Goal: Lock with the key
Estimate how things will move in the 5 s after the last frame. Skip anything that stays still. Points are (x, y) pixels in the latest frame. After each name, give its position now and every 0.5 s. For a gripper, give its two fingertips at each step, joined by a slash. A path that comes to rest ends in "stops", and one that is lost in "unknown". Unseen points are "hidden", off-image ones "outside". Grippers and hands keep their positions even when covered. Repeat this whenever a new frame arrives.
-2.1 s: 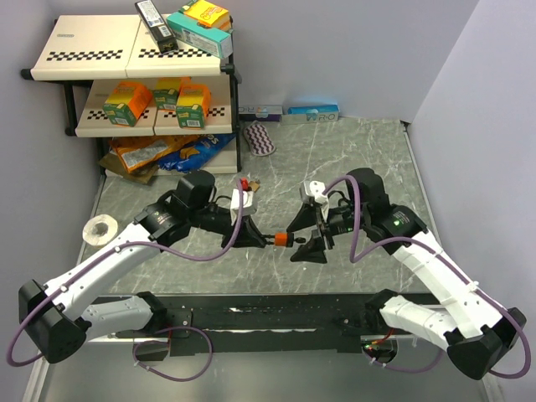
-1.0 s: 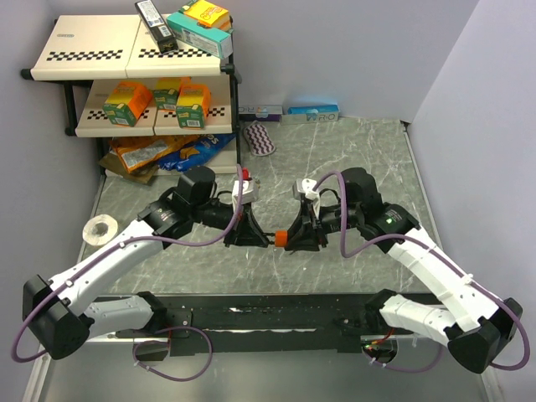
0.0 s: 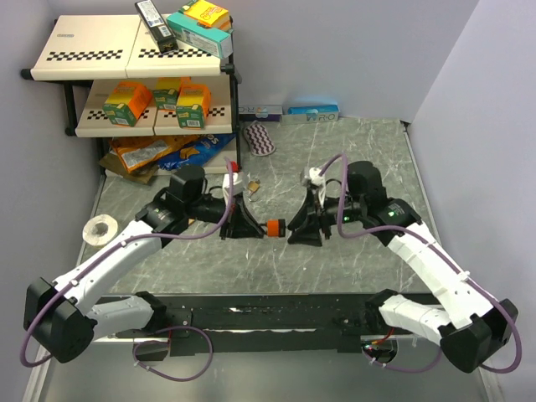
orange padlock: (273, 228) (270, 230) (269, 232) (259, 223) (254, 220) (253, 222) (256, 226) (262, 230) (267, 236) stops
black-headed keys: (291, 229) (289, 231) (286, 237) (303, 224) (314, 218) (320, 217) (324, 215) (326, 214) hidden hidden hidden
robot's left gripper: (264, 234)/(264, 234) (259, 235)/(259, 235) (260, 237)/(260, 238) (247, 228)/(247, 228) (245, 225)/(245, 225) (244, 227)/(244, 228) (247, 231)/(247, 232) (252, 236)/(252, 236) (258, 240)/(259, 240) stops
robot's right gripper: (287, 240)/(288, 227) (292, 234)/(293, 221) (288, 230)/(288, 230) (309, 218)/(309, 218) (321, 213)/(321, 213) (324, 212)/(324, 212) (326, 206)/(330, 205) (314, 197)/(329, 187) (281, 241)/(284, 212) (272, 252)/(270, 226) (268, 244)/(267, 227)

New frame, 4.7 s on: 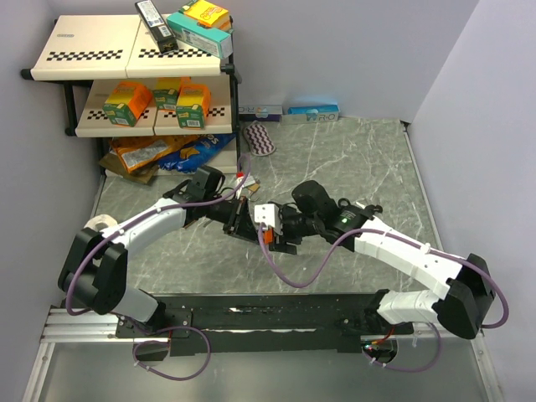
orange padlock: (268, 236) (268, 237) hidden hidden (308, 219) stops
robot's left gripper: (261, 242)/(261, 242) (260, 241)/(262, 240) (228, 207)/(240, 205) (224, 196)/(239, 196) (223, 195)/(239, 196) (219, 198)/(236, 199) (217, 193)/(235, 195) (233, 186)/(252, 194) (241, 185)/(258, 192) (244, 184)/(257, 190) (251, 184)/(258, 188)
robot's right gripper: (270, 248)/(269, 224) (268, 243)/(268, 226) (297, 218)/(307, 210) (298, 223)/(311, 221) (302, 221)/(315, 220) (302, 216)/(315, 216) (296, 213)/(315, 213) (298, 184)/(323, 178) (305, 191)/(328, 181) stops

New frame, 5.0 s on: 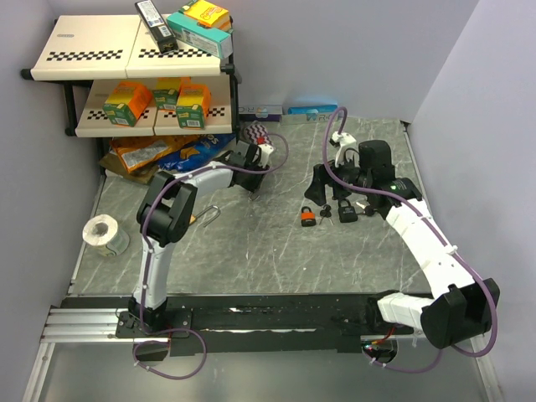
small brass padlock: (253, 190) (253, 204) (258, 222) (263, 242) (265, 250) (266, 252) (267, 252) (269, 250) (272, 245) (274, 245) hidden
robot's left gripper: (251, 184)/(258, 189) (253, 198)/(260, 203) (263, 215)/(266, 220) (271, 240)/(272, 244) (273, 245)/(273, 249) (274, 248)/(273, 252) (272, 251)/(271, 255) (257, 230)/(257, 242) (257, 234)/(259, 247) (256, 238)/(257, 241) (249, 233)/(256, 252)
robot's right gripper: (306, 194)/(328, 184) (306, 199)/(325, 187) (308, 232)/(316, 205) (289, 248)/(288, 226) (278, 258)/(275, 239) (271, 258)/(269, 245) (270, 254)/(269, 249) (273, 248)/(273, 243) (276, 244)/(276, 239) (275, 249)/(275, 244) (280, 233)/(281, 229)

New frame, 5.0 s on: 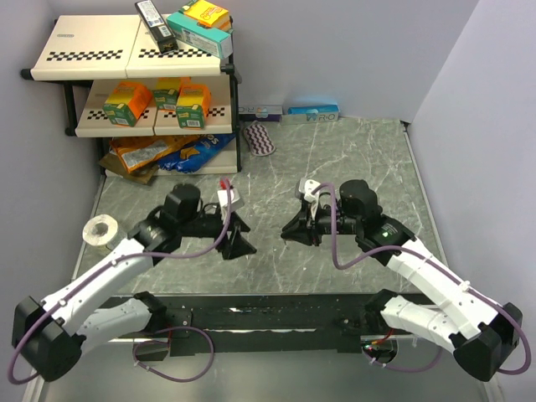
small brass padlock: hidden hidden (283, 233) (281, 233) (280, 236) (283, 245) (283, 248) (283, 234) stops
robot's left gripper: (250, 230)/(256, 249) (267, 223)/(274, 245) (276, 225)/(280, 243) (280, 235)/(280, 235) (275, 244)/(275, 244) (277, 253)/(277, 253) (278, 252)/(278, 252) (264, 233)/(265, 255) (272, 232)/(272, 246) (274, 234)/(274, 245) (275, 242)/(274, 245)
robot's right gripper: (281, 234)/(281, 231) (275, 227)/(276, 223) (274, 228)/(274, 225) (274, 234)/(277, 216) (286, 244)/(286, 214) (284, 254)/(280, 236) (282, 250)/(282, 247) (283, 233)/(283, 229) (281, 236)/(280, 231) (280, 235)/(280, 231) (279, 240)/(279, 235)

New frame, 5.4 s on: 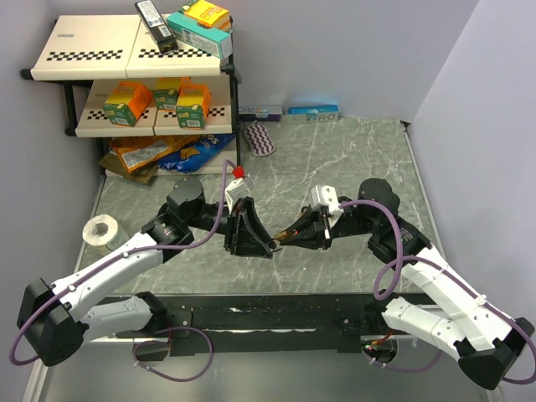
small silver key: hidden hidden (291, 237) hidden (291, 225) (288, 236) (290, 240) hidden hidden hidden hidden
robot's left gripper: (275, 246)/(273, 254) (275, 253)/(275, 253) (270, 258)/(270, 258) (270, 251)/(270, 251) (269, 237)/(269, 237) (263, 240)/(263, 240) (265, 245)/(265, 245) (266, 248)/(266, 248) (249, 220)/(251, 238) (265, 231)/(265, 246) (269, 237)/(269, 243)
robot's right gripper: (279, 241)/(278, 236) (279, 243)/(278, 237) (282, 257)/(278, 233) (279, 248)/(279, 244) (280, 255)/(278, 235) (284, 257)/(282, 231) (280, 249)/(280, 236) (278, 244)/(278, 243) (281, 236)/(281, 233) stops

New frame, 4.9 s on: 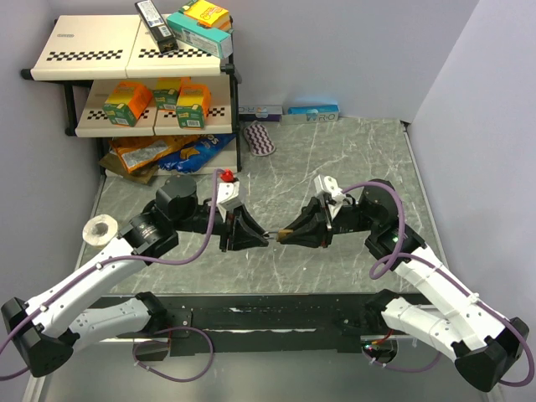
small brass padlock: (281, 234) (281, 234) (282, 237) (283, 242) (281, 243) (279, 223) (276, 216) (274, 214) (271, 217) (270, 219) (257, 203)
robot's left gripper: (268, 236)/(268, 242) (269, 239)/(269, 240) (274, 244)/(274, 244) (278, 250)/(278, 250) (276, 256)/(276, 256) (258, 214)/(262, 225) (264, 206)/(266, 212) (268, 213)/(268, 213) (262, 216)/(262, 216) (262, 218)/(262, 218) (247, 199)/(247, 199)
robot's right gripper: (279, 238)/(279, 234) (279, 237)/(278, 233) (278, 240)/(277, 237) (276, 247)/(276, 243) (276, 253)/(275, 249) (277, 224)/(277, 221) (273, 217)/(273, 214) (271, 223)/(272, 213) (281, 228)/(282, 216) (280, 223)/(280, 222) (283, 230)/(283, 230)

